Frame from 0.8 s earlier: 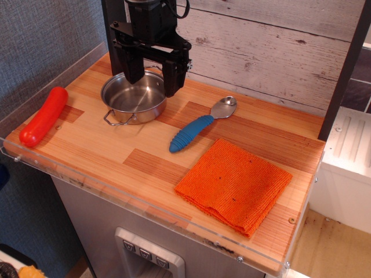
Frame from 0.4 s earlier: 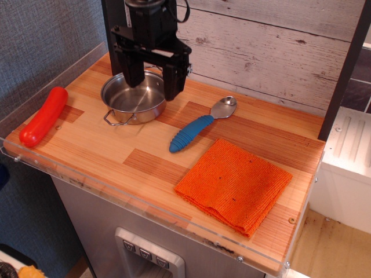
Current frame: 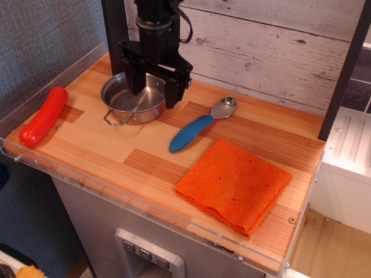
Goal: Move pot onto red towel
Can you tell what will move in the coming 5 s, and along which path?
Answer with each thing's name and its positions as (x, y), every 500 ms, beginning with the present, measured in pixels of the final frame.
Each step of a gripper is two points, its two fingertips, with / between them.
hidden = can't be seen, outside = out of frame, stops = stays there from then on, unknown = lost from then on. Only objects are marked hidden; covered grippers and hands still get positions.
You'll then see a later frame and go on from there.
small steel pot: (134, 97) (134, 97) (135, 95) (137, 96) (165, 112) (208, 160) (213, 162) (218, 165) (225, 169) (229, 172) (229, 172)
black robot gripper: (137, 93)/(171, 107) (148, 99)/(174, 109) (156, 102)/(174, 109) (161, 101)/(170, 108) (193, 115)/(202, 122) (236, 174)/(246, 184) (240, 178)/(250, 189) (244, 182)/(254, 193) (241, 174)/(261, 190) (199, 123)/(232, 140) (163, 83)/(199, 97)

